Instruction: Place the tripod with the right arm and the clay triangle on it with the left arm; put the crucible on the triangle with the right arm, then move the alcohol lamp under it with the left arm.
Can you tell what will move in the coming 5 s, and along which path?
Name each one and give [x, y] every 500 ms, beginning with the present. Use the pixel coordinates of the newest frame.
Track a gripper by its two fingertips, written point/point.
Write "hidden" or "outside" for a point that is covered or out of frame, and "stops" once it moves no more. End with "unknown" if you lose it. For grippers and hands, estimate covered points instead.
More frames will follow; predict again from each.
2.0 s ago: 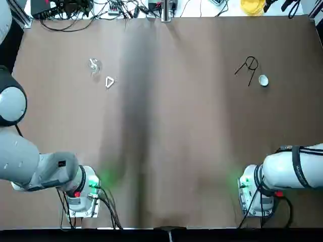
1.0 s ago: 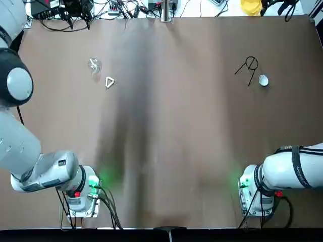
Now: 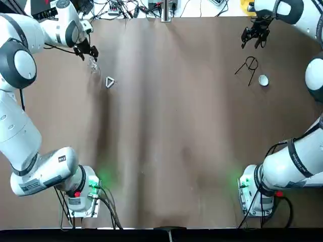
black wire tripod: [248, 69] [248, 69] [248, 69] [248, 69] [248, 68] [246, 66] [240, 60] [225, 57] [209, 55] [200, 55] [193, 57]
left gripper: [83, 60]/[96, 61] [85, 61]/[96, 62] [86, 62]/[96, 62] [88, 62]/[97, 63] [94, 64]/[103, 64] [96, 69]/[106, 69] [99, 77]/[108, 78] [102, 79]/[111, 79] [102, 80]/[110, 80] [104, 82]/[109, 81] [105, 82]/[108, 81]
right gripper: [243, 48]/[256, 48] [246, 54]/[256, 54] [249, 59]/[257, 60] [251, 64]/[256, 65] [252, 64]/[255, 64] [252, 60]/[254, 61] [246, 54]/[248, 55] [231, 52]/[233, 52] [216, 51]/[218, 51] [207, 52]/[209, 52] [199, 54]/[201, 54]

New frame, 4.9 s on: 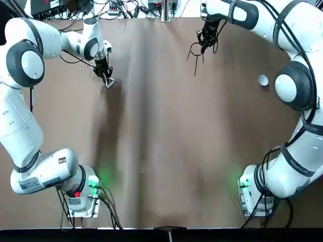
black wire tripod: [195, 56] [187, 59] [178, 62] [175, 65] [175, 67] [174, 67] [174, 68] stops
white clay triangle: [110, 82] [108, 79] [106, 75] [100, 64] [100, 58] [104, 49] [113, 46] [124, 46] [141, 49] [158, 53] [169, 57]
left gripper: [105, 83]/[108, 82] [104, 79]/[106, 78] [102, 75]/[104, 74] [99, 63]/[101, 62] [99, 57]/[101, 56] [101, 47]/[104, 46] [110, 45]/[113, 44] [121, 44]/[124, 43] [138, 48]/[141, 47] [155, 52]/[158, 51] [166, 57]/[169, 55]
right gripper: [201, 53]/[203, 53] [192, 56]/[194, 57] [183, 59]/[184, 60] [179, 63]/[181, 64] [178, 65]/[180, 65] [178, 65]/[180, 65] [175, 65]/[180, 67] [178, 62]/[185, 65] [198, 47]/[207, 49] [219, 31]/[229, 34] [236, 27]/[247, 30]

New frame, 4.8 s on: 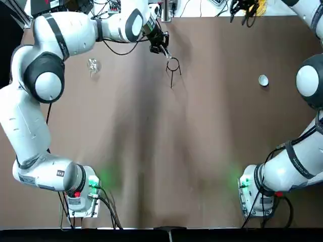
white clay triangle: [168, 55] [170, 59] [172, 63] [173, 66] stops
white crucible: [263, 81] [263, 81] [263, 81] [263, 81] [263, 81] [263, 81] [263, 81] [262, 80] [253, 73] [239, 65] [210, 55]
left gripper: [166, 55]/[168, 53] [167, 59]/[169, 58] [168, 63]/[171, 62] [169, 66]/[172, 64] [168, 67]/[173, 63] [157, 60]/[166, 53] [134, 45]/[147, 36] [102, 43]/[115, 37] [85, 47]/[96, 45] [73, 52]/[80, 53] [76, 55]/[78, 55]
right gripper: [231, 22]/[242, 25] [243, 35]/[254, 38] [255, 49]/[265, 50] [264, 60]/[272, 61] [264, 69]/[272, 69] [264, 76]/[271, 77] [264, 81]/[268, 83] [264, 80]/[266, 82] [255, 72]/[257, 74] [242, 64]/[244, 65] [214, 55]/[216, 56]

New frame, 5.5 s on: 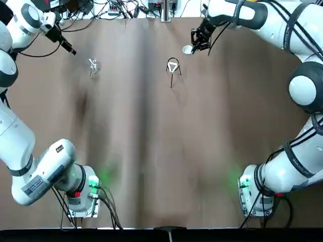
white crucible: [188, 50] [175, 55] [172, 61] stops
glass alcohol lamp: [94, 66] [94, 66] [94, 66] [94, 66] [94, 66] [94, 66] [94, 65] [94, 65] [105, 58] [130, 60] [147, 63]
left gripper: [74, 55]/[76, 53] [81, 53]/[80, 42] [83, 56]/[81, 43] [84, 63]/[82, 49] [88, 70]/[87, 56] [93, 75]/[92, 60] [97, 74]/[96, 60] [99, 72]/[98, 60] [110, 66]/[109, 54] [134, 69]/[135, 56] [150, 73]/[152, 60]
right gripper: [192, 51]/[193, 52] [179, 58]/[180, 59] [175, 63]/[177, 64] [175, 64]/[177, 65] [175, 63]/[178, 65] [174, 58]/[180, 65] [191, 45]/[199, 52] [220, 31]/[230, 35] [245, 15]/[258, 18] [258, 9]/[275, 10] [260, 9]/[278, 8]

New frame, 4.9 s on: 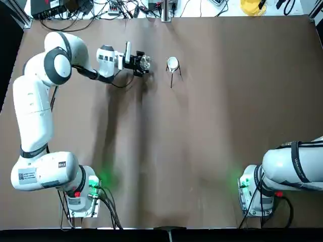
glass alcohol lamp: [145, 63] [157, 68] [161, 72] [163, 71] [165, 72] stops
left gripper: [149, 72]/[151, 59] [161, 77]/[162, 64] [165, 80]/[166, 68] [167, 79]/[168, 67] [169, 80]/[169, 68] [170, 80]/[171, 68] stops
right gripper: [260, 9]/[278, 9] [261, 6]/[279, 6] [265, 5]/[283, 4] [265, 7]/[283, 6] [264, 7]/[283, 7] [265, 6]/[283, 5] [265, 5]/[283, 5] [263, 5]/[281, 5] stops

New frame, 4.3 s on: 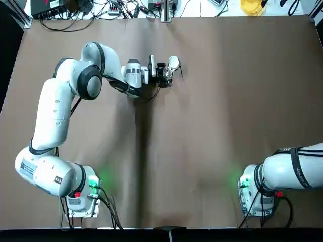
glass alcohol lamp: [168, 73] [167, 72] [167, 72] [167, 71] [165, 69] [163, 67] [162, 66] [162, 66] [163, 66] [163, 66] [165, 67]
left gripper: [172, 81]/[172, 69] [172, 80]/[171, 68] [171, 80]/[171, 68] [171, 79]/[171, 67] [169, 77]/[169, 65] [167, 75]/[167, 63] [166, 74]/[165, 61] [162, 74]/[161, 60] [159, 73]/[157, 59] [158, 71]/[157, 60] [161, 71]/[160, 61]

